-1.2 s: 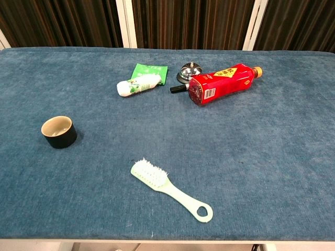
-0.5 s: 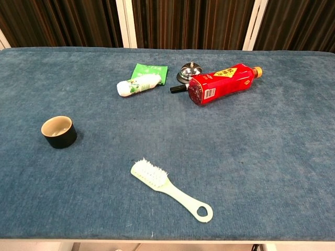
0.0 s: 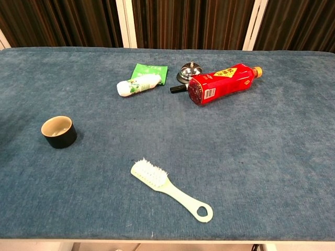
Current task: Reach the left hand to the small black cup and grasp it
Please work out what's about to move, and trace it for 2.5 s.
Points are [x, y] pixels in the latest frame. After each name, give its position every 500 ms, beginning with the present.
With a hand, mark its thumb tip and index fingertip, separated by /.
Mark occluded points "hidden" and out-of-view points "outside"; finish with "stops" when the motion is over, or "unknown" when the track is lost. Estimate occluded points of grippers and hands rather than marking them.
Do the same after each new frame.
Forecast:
small black cup: [59, 132] [59, 132] [59, 132] [59, 132] [60, 130] [58, 105]
left robot hand: outside [17, 132]/[29, 80] [48, 141]/[60, 92] [55, 143]/[66, 101] [54, 141]/[64, 110] [51, 116]/[61, 89]

